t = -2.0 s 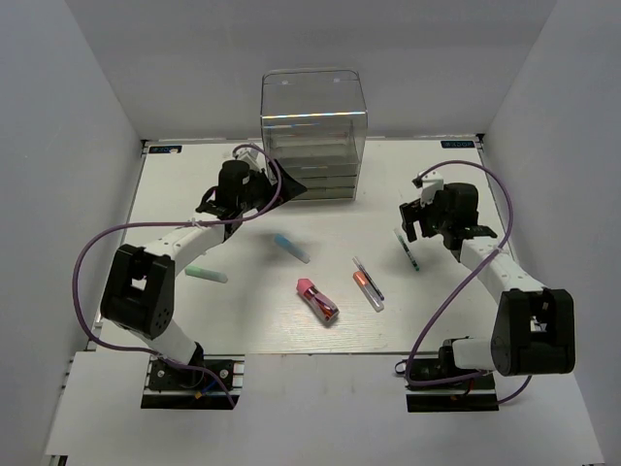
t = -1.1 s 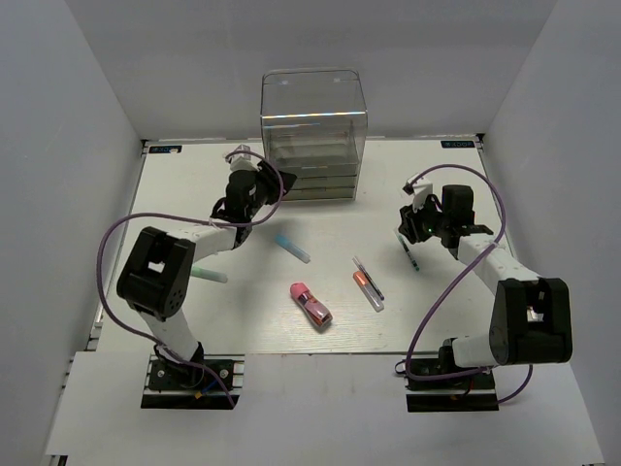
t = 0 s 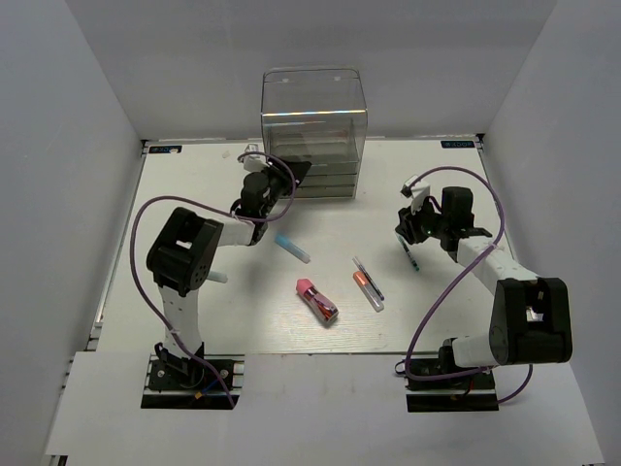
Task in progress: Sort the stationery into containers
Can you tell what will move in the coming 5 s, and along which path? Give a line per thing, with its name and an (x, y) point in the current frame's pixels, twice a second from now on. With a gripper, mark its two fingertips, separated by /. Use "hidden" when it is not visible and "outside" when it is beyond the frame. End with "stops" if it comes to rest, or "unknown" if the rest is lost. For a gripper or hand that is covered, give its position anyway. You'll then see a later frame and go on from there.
robot's left gripper: (303, 168)/(308, 162) (305, 166)/(306, 165) (303, 167)/(304, 166) (302, 164)/(305, 161) (299, 153)/(303, 149) (298, 152)/(303, 147) stops
robot's right gripper: (396, 229)/(404, 222) (396, 231)/(404, 224) (396, 233)/(404, 226) (393, 233)/(404, 224) (387, 239)/(398, 226) (363, 255)/(369, 238) (339, 271)/(343, 253) (321, 285)/(324, 267) (313, 288)/(316, 267) (307, 297)/(310, 275) (302, 308)/(307, 287)

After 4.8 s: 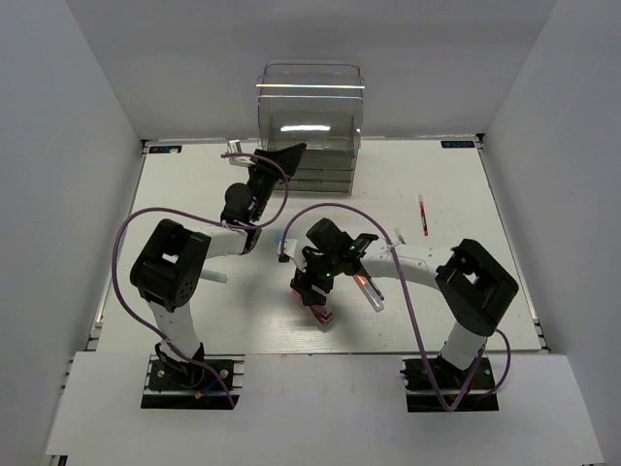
pink-capped tube of pens: (312, 304) (315, 296) (329, 282) (338, 262) (339, 243) (334, 241) (340, 215) (339, 186) (335, 174) (332, 171) (329, 170)
robot's right gripper: (303, 303)/(308, 282) (302, 301)/(305, 289) (316, 294)/(317, 279) (328, 271)/(327, 254) (327, 244)/(328, 227) (317, 249)/(319, 233) (326, 220)/(330, 204) (329, 185)/(332, 170) (320, 182)/(322, 168) (319, 174)/(321, 163) (317, 174)/(318, 164)

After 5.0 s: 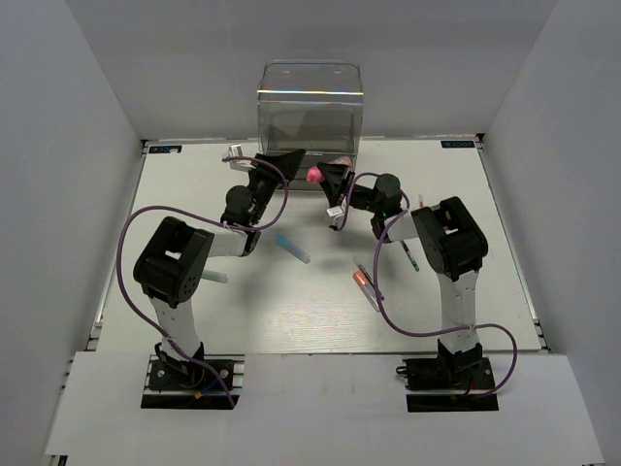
pink-capped tube of pens: (329, 170) (330, 178) (335, 183) (347, 192) (355, 197) (356, 200) (357, 201) (348, 185) (337, 171) (328, 163) (323, 152)
robot's right gripper: (317, 174)/(318, 164) (318, 181)/(319, 171) (321, 187)/(322, 176) (335, 195)/(339, 182) (343, 199)/(348, 186) (345, 200)/(350, 187) (345, 203)/(350, 190) (339, 196)/(343, 184) (323, 174)/(326, 163) (314, 168)/(316, 158) (309, 155)/(311, 145)

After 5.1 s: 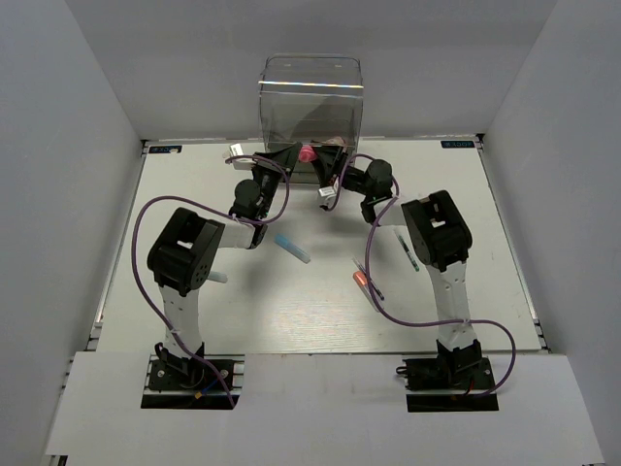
pink-capped tube of pens: (322, 149) (324, 142) (331, 138) (332, 141) (332, 141) (331, 141) (328, 142) (327, 142) (327, 141) (324, 134) (318, 129)
robot's right gripper: (308, 153)/(311, 143) (310, 145)/(313, 136) (318, 139)/(322, 129) (319, 143)/(324, 132) (318, 143)/(324, 131) (317, 144)/(323, 132) (315, 147)/(322, 134) (315, 147)/(321, 134) (315, 146)/(322, 134) (313, 151)/(322, 133) (317, 155)/(322, 144)

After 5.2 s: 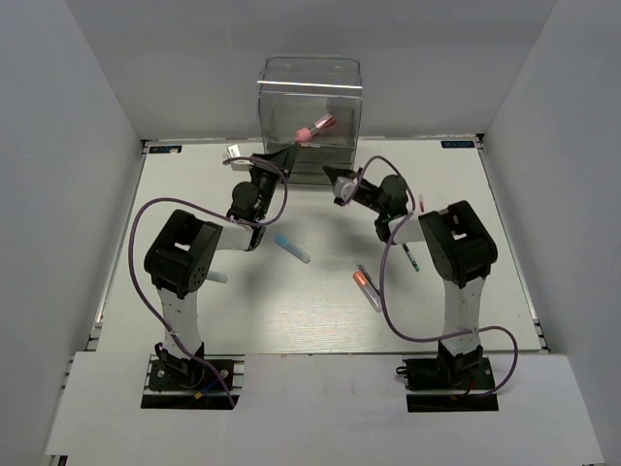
green pen: (407, 249) (407, 249) (407, 249) (407, 249) (407, 249) (407, 249) (407, 249) (407, 249) (404, 250) (381, 231) (331, 177)
robot's left gripper: (298, 144)/(298, 144) (296, 165)/(299, 157) (298, 178)/(299, 176) (305, 168)/(308, 162) (307, 165)/(308, 164) (307, 183)/(308, 182) (301, 203)/(313, 187) (292, 207)/(309, 187) (283, 226)/(302, 204) (287, 222)/(307, 201) (285, 233)/(304, 214)
robot's right gripper: (323, 166)/(323, 166) (338, 182)/(346, 169) (353, 192)/(353, 192) (360, 194)/(360, 194) (365, 196)/(366, 195) (366, 213)/(376, 204) (375, 226)/(388, 218) (390, 239)/(404, 230) (399, 246)/(408, 242) (380, 236)/(381, 235) (325, 174)/(325, 173)

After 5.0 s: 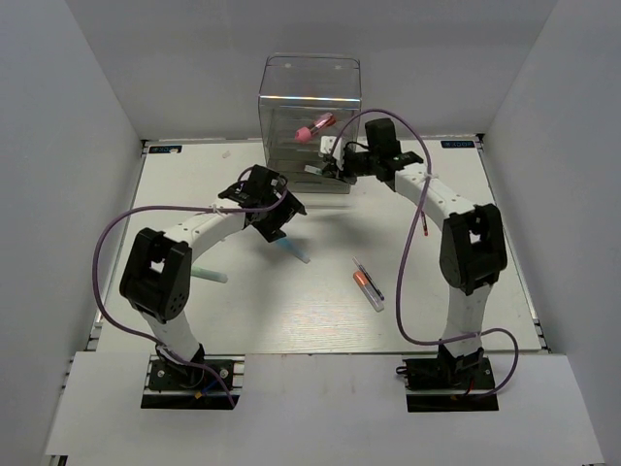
dark blue pen: (369, 279) (369, 279) (369, 279) (369, 279) (369, 279) (369, 279) (366, 276) (360, 254) (344, 201) (322, 170) (318, 174)
robot's left gripper: (285, 234)/(304, 214) (291, 231)/(308, 213) (326, 234)/(341, 221) (348, 259)/(365, 250) (350, 274)/(367, 266) (354, 271)/(365, 265) (359, 267)/(362, 266) (356, 240)/(359, 238) (323, 190)/(325, 188) (306, 163)/(306, 160) (303, 169)/(305, 155)
robot's right gripper: (323, 174)/(323, 173) (311, 170)/(312, 166) (342, 165)/(347, 153) (397, 201)/(400, 199) (411, 204)/(416, 202) (412, 211)/(418, 209) (412, 212)/(418, 210) (412, 212)/(419, 210) (412, 215)/(419, 212) (412, 217)/(419, 214) (414, 217)/(428, 212)

